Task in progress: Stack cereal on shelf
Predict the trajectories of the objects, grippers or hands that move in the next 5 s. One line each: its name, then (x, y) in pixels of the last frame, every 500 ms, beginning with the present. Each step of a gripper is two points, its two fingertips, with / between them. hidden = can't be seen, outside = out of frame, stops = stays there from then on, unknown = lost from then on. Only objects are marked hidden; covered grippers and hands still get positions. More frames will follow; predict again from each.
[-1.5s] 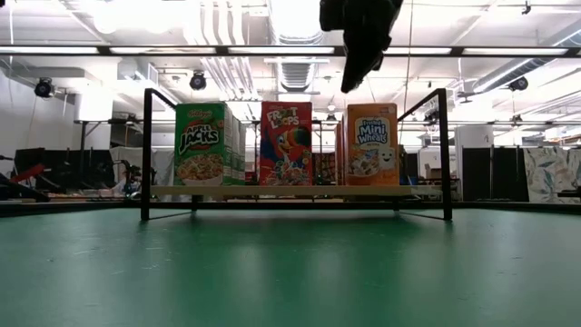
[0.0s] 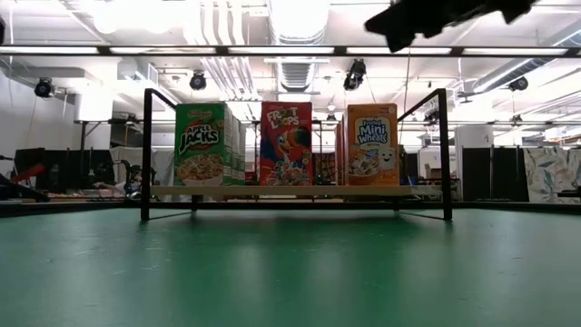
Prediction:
robot's left gripper: outside outside (130, 23)/(127, 19) (121, 24)/(117, 20) (124, 65)/(120, 61) (133, 80)/(132, 77) stops
robot's right gripper: (362, 25)/(362, 25) (417, 7)/(417, 7) (452, 18)/(452, 18) (476, 19)/(476, 19) (474, 78)/(474, 78) (450, 97)/(450, 97) stops

